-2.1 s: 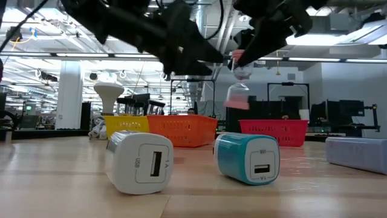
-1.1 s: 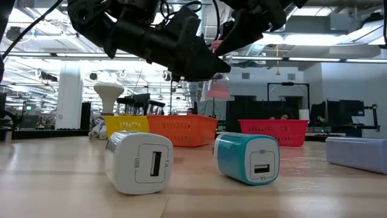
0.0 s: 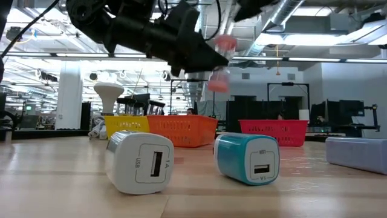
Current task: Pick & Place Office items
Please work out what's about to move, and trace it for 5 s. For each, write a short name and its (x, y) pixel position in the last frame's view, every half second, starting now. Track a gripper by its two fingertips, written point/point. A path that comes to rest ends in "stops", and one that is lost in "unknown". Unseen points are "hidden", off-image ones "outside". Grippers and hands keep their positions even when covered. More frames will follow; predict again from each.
pink hourglass: (222, 64) (184, 56) (142, 69) (115, 100) (116, 109) (113, 116) (113, 119) (113, 119) (113, 119) (118, 114) (138, 95)
robot's left gripper: (225, 67)/(228, 64) (202, 42)/(205, 37) (140, 76)/(138, 72) (118, 106)/(115, 104) (121, 120)/(119, 118) (122, 121)/(119, 119) (123, 122)/(117, 117) (131, 89)/(125, 78) (129, 101)/(122, 93) (129, 99)/(124, 94) (148, 71)/(152, 68)
robot's right gripper: (241, 14)/(234, 20) (265, 43)/(262, 45) (257, 49)/(256, 50) (244, 41)/(244, 41) stops

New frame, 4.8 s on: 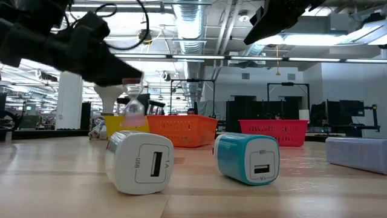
pink hourglass: (134, 99) (145, 88) (146, 97) (144, 111) (144, 116) stops
lavender power bank: (359, 155) (359, 155) (359, 155) (359, 155) (359, 155) (359, 155) (359, 155) (359, 155) (360, 153) (360, 149) (361, 145)
robot's left gripper: (142, 82)/(141, 76) (152, 72)/(158, 70) (154, 79)/(159, 77) (152, 95)/(158, 96) (152, 91)/(159, 92) (157, 47)/(160, 41) (156, 36)/(154, 24) (157, 32)/(155, 19) (156, 32)/(154, 17) stops
robot's right gripper: (244, 42)/(244, 42) (244, 42)/(244, 42) (244, 42)/(244, 42) (245, 43)/(245, 43) (245, 43)/(245, 43) (244, 45)/(244, 45) (278, 65)/(262, 72) outside/(321, 99) (385, 137)/(320, 131) outside/(338, 131) outside/(332, 141)

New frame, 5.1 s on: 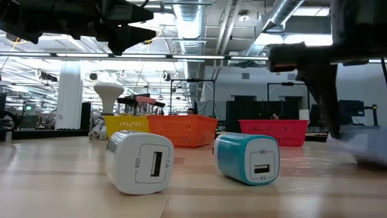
lavender power bank: (361, 144) (353, 151) (322, 147) (285, 140) (247, 130) (207, 103) (187, 91) hidden hidden hidden hidden
robot's left gripper: (156, 33)/(154, 16) (156, 33)/(154, 16) (156, 33)/(154, 16) (156, 33)/(154, 16) (156, 32)/(154, 16) (156, 33)/(154, 16) (156, 32)/(154, 15) (156, 29)/(154, 12) (156, 29)/(153, 11) (154, 21)/(148, 0) outside
robot's right gripper: outside/(336, 144) (384, 150)/(322, 146) (380, 165)/(317, 159) (330, 158)/(290, 154) (255, 137)/(232, 133) (196, 92)/(184, 88) (182, 96)/(174, 92) (183, 127)/(173, 122) (195, 114)/(183, 109) (237, 90)/(221, 93) (254, 75)/(240, 80)

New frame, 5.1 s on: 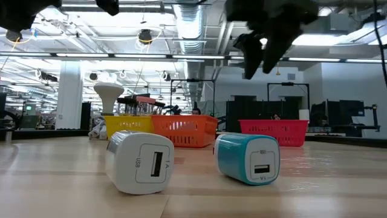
pink highlighter: hidden hidden hidden hidden hidden hidden hidden hidden hidden (182, 131) (206, 113)
robot's right gripper: (262, 74)/(247, 79) (259, 50)/(234, 57) (230, 82)/(201, 72) (186, 138)/(143, 117) (174, 161)/(126, 145) (177, 159)/(142, 151) (179, 160)/(140, 151) (176, 159)/(134, 149) (172, 165)/(144, 159) (198, 131)/(180, 132) (223, 121)/(208, 124)

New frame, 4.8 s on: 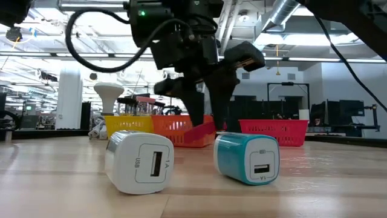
pink highlighter: (201, 132) (213, 84) (249, 73) (273, 102) hidden hidden hidden hidden hidden hidden hidden
white USB charger: (140, 162) (140, 162) (140, 162) (140, 162) (140, 162) (140, 162) (140, 162) (140, 162) (140, 162) (130, 164) (136, 162)
robot's left gripper: outside outside outside outside outside outside outside (161, 13)/outside (185, 66)/(121, 25) (177, 162)/(87, 145) (154, 166)/(69, 153)
robot's right gripper: (215, 131)/(201, 133) (223, 87)/(211, 92) (253, 67)/(245, 71) (278, 103)/(274, 104) (284, 124)/(281, 124) (282, 123)/(277, 123) (274, 67)/(269, 71) (295, 10)/(278, 27) (316, 1)/(295, 18) outside/(311, 8) outside/(310, 12)

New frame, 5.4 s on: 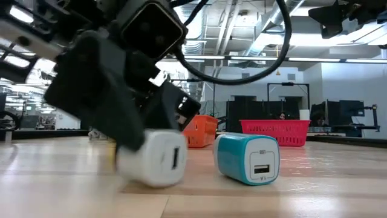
white USB charger: (152, 157) (207, 62) (200, 95) hidden hidden hidden hidden hidden hidden hidden hidden
teal USB charger: (247, 159) (247, 159) (247, 159) (247, 159) (247, 159) (247, 159) (247, 159) (244, 153) (237, 144) (234, 137) (241, 139)
robot's left gripper: (174, 156)/(142, 147) (215, 63)/(210, 56) (204, 94)/(204, 92) (197, 115)/(197, 114) (201, 108)/(200, 105) (221, 50)/(203, 31) (276, 88)/(254, 66) (261, 177)/(228, 178) (259, 125)/(249, 120) (219, 75)/(219, 74) (240, 101)/(241, 103)
robot's right gripper: outside/(310, 12) (334, 2)/(312, 19) (336, 11)/(313, 26) (336, 19)/(314, 32) (336, 20)/(314, 32) (317, 26)/(302, 36) (306, 42)/(295, 49) (304, 56)/(293, 61) (302, 68)/(292, 72) (302, 70)/(291, 74) (299, 66)/(289, 70)

